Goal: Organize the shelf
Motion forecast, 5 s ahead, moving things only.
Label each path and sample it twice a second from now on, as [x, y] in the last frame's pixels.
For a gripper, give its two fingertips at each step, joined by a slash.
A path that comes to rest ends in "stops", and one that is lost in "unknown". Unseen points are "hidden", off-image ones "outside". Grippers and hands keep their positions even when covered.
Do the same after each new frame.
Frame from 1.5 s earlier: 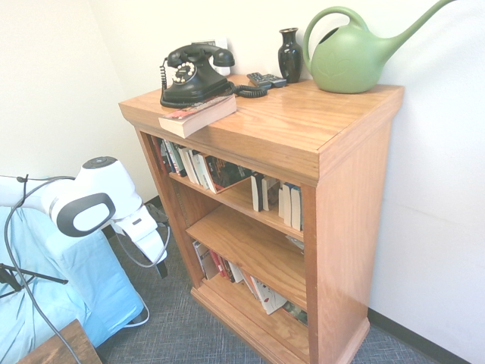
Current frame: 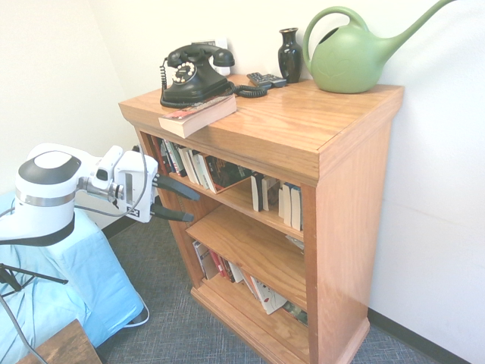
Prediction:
thick paperback book with red lettering: [198, 115] [198, 115] [198, 115] [198, 115] [198, 115] [198, 115] [197, 114] [197, 112] [168, 108] [160, 156] [171, 191]
robot gripper: [199, 197]/[192, 218] [178, 129]/[186, 162] [168, 110]/[176, 143] [182, 104]/[185, 138] [191, 99]/[189, 134] [192, 104]/[186, 132] [191, 106]/[184, 130] [190, 107]/[183, 126] [161, 105]/[155, 121] [156, 155]/[150, 165] [166, 191]/[161, 195]

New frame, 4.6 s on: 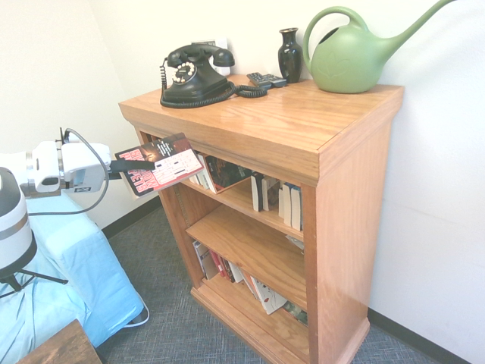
thick paperback book with red lettering: [158, 165] [174, 198] [194, 205] [200, 198] [202, 188] [210, 184] [228, 187] [232, 185] [234, 187] [233, 182] [230, 172]
robot gripper: [155, 165]/[149, 174] [169, 197]/[164, 201] [191, 205]/[185, 207] [197, 198]/[191, 201] [198, 190]/[192, 192] [206, 186]/[200, 189] [225, 191]/[219, 193] [230, 189]/[223, 192] [231, 190]/[225, 194] [230, 186]/[224, 190] [229, 174]/[221, 178]

